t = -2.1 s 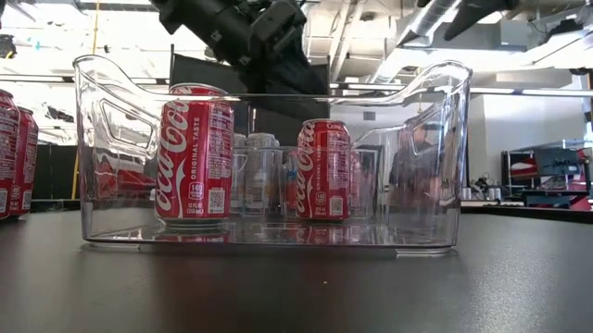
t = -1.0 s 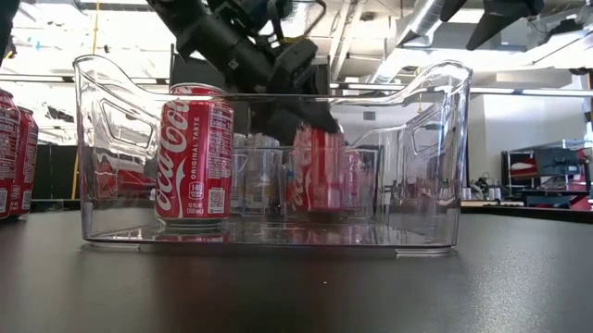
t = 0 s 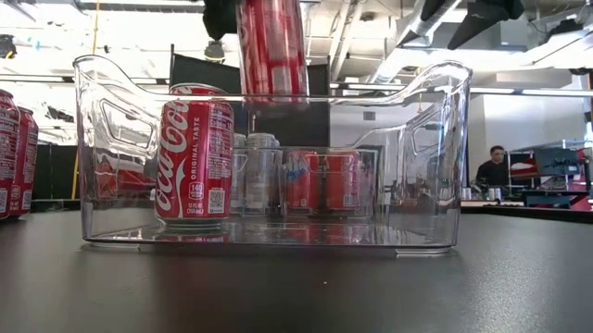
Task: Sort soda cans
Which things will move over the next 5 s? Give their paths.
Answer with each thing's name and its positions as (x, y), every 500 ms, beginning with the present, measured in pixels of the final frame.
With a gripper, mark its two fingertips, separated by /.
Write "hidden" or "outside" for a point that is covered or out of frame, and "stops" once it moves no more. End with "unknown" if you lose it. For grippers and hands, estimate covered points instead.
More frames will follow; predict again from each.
red Coca-Cola can: (272, 47) (277, 126) (277, 156) (272, 160) stops
robot's left gripper: (278, 29)/outside (289, 98)/(287, 76) (284, 129)/(289, 113) (280, 110)/(290, 86) (135, 95)/(165, 79) (19, 87)/(58, 84) outside/(19, 106) outside/(38, 110) outside/(42, 111) outside/(26, 132) outside/(29, 140)
robot's right gripper: (422, 22)/(450, 50) (419, 19)/(447, 48) (425, 16)/(451, 46) (425, 16)/(450, 46) (424, 16)/(447, 46) (419, 21)/(441, 48) stops

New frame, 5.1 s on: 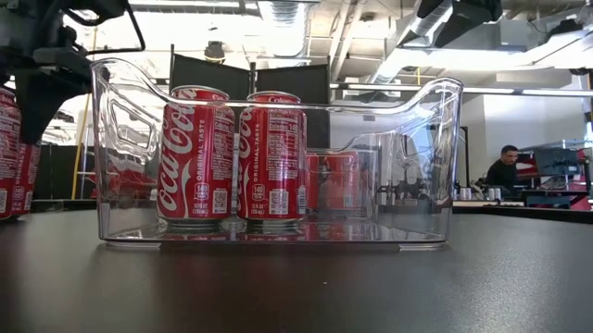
red Coca-Cola can: (14, 163) (60, 163) (106, 163) (127, 122) (138, 48) (188, 8) (204, 25) (186, 75) (185, 116) (177, 135) (170, 141)
robot's left gripper: outside/(28, 140) (56, 145)/(88, 135) (106, 149)/(132, 142) (136, 117)/(157, 107) (132, 41)/(149, 13) outside (210, 6)/outside (211, 58)/(151, 29) (213, 95)/(141, 78) (203, 101)/(118, 69) (230, 62)/(173, 20)

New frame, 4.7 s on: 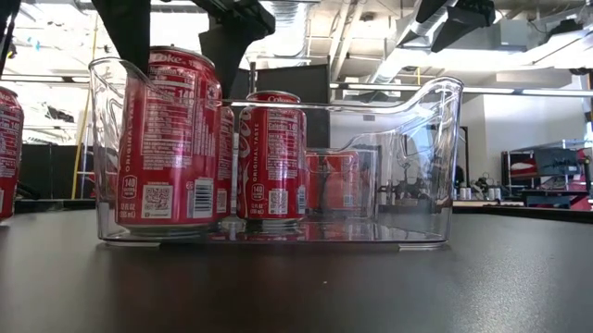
red Coca-Cola can: (5, 155) (5, 155) (5, 155) (5, 155) (4, 155) (3, 155) (13, 147) (11, 138) (22, 116) (123, 34) (222, 8)
robot's left gripper: (209, 102)/(128, 74) (247, 26)/outside (183, 13)/outside (44, 61)/(77, 52) outside outside outside (6, 131)/outside (19, 127)/outside (129, 39)/outside outside
robot's right gripper: (418, 24)/(433, 53) (418, 23)/(433, 52) (424, 18)/(438, 49) (426, 15)/(439, 48) (416, 19)/(434, 51) (404, 17)/(425, 51) (396, 9)/(416, 46) (362, 26)/(380, 67) outside/(303, 31) outside/(308, 34) outside

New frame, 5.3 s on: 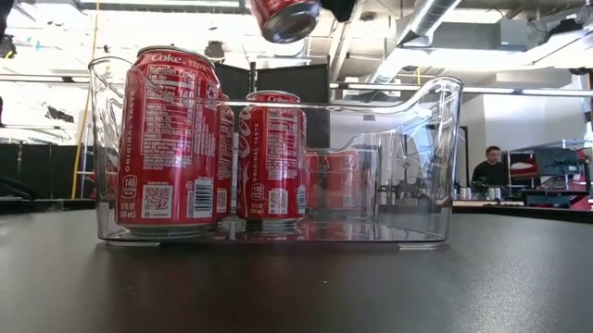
red Coca-Cola can: (278, 2) (306, 1) (334, 1) (380, 1) (423, 44) (459, 85) (468, 115) (466, 113) (456, 88) (453, 77) (455, 93)
robot's left gripper: outside outside outside outside outside (400, 58)/(428, 27) (420, 81)/(450, 50) (422, 82)/(455, 41) (431, 72)/(462, 33) (436, 64)/(463, 34) (433, 70)/(458, 44)
robot's right gripper: outside/(285, 0) outside/(289, 4) outside/(313, 3) outside/(363, 5) (420, 13)/(415, 53) (443, 91)/(441, 121) (458, 134)/(453, 155) (453, 112)/(444, 132) (441, 83)/(435, 108) (439, 68)/(433, 96) (438, 82)/(437, 130)

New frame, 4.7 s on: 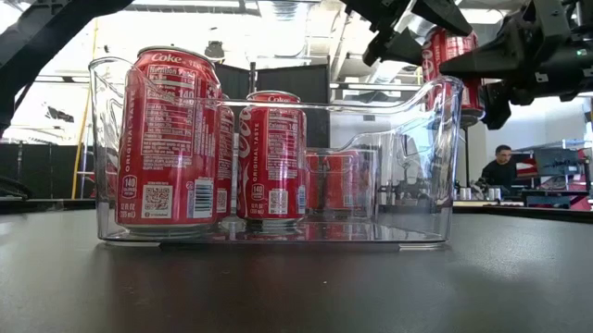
red Coca-Cola can: (452, 76) (457, 104) (456, 124) (455, 144) (453, 161) (442, 167) (433, 173) (433, 173) (434, 173) (432, 171) (409, 116)
robot's left gripper: (437, 63)/(463, 35) (435, 78)/(460, 54) (437, 108)/(465, 86) (437, 117)/(461, 98) (436, 133)/(454, 121) (434, 134)/(452, 124) (426, 141)/(447, 128) (411, 117)/(434, 93) (374, 68)/(400, 38) (340, 30)/(365, 2) (293, 1)/outside
robot's right gripper: (439, 68)/(433, 98) (445, 104)/(447, 150) (473, 151)/(472, 171) (527, 177)/(536, 212) (527, 100)/(528, 147) (499, 73)/(494, 119) (483, 67)/(476, 111) (455, 85)/(436, 110) (432, 111)/(418, 134) (426, 139)/(422, 158) (402, 82)/(405, 100)

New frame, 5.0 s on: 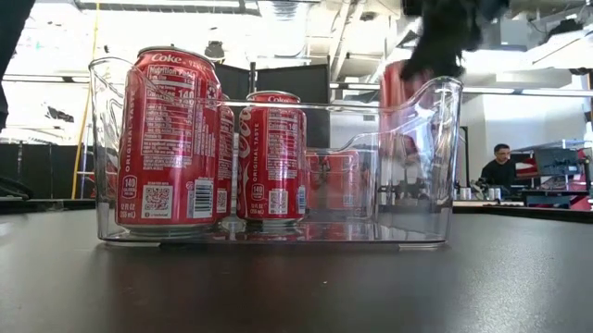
red Coca-Cola can: (170, 141) (170, 141) (170, 141) (170, 141) (170, 141) (170, 141) (170, 141) (170, 141) (170, 141) (171, 141) (190, 142)
red Coca-Cola can: (409, 116) (341, 23) (336, 24) (329, 47) (297, 122) (282, 140) (278, 143) (275, 145) (274, 146) (275, 146) (291, 147)
clear plastic bin: (274, 167) (274, 167) (274, 167) (274, 167) (274, 167) (274, 167) (274, 167) (274, 167) (274, 167) (276, 167) (295, 167)
robot's left gripper: (293, 1)/outside (261, 12)/(275, 2) outside outside outside outside outside outside outside stops
robot's right gripper: (402, 82)/(405, 100) outside/(352, 9) outside/(345, 7) outside/(333, 25) (308, 46)/(291, 80) (296, 85)/(276, 113) (287, 66)/(270, 108) (352, 19)/(319, 60) (339, 97)/(329, 112) (354, 143)/(346, 149) (380, 153)/(379, 154)

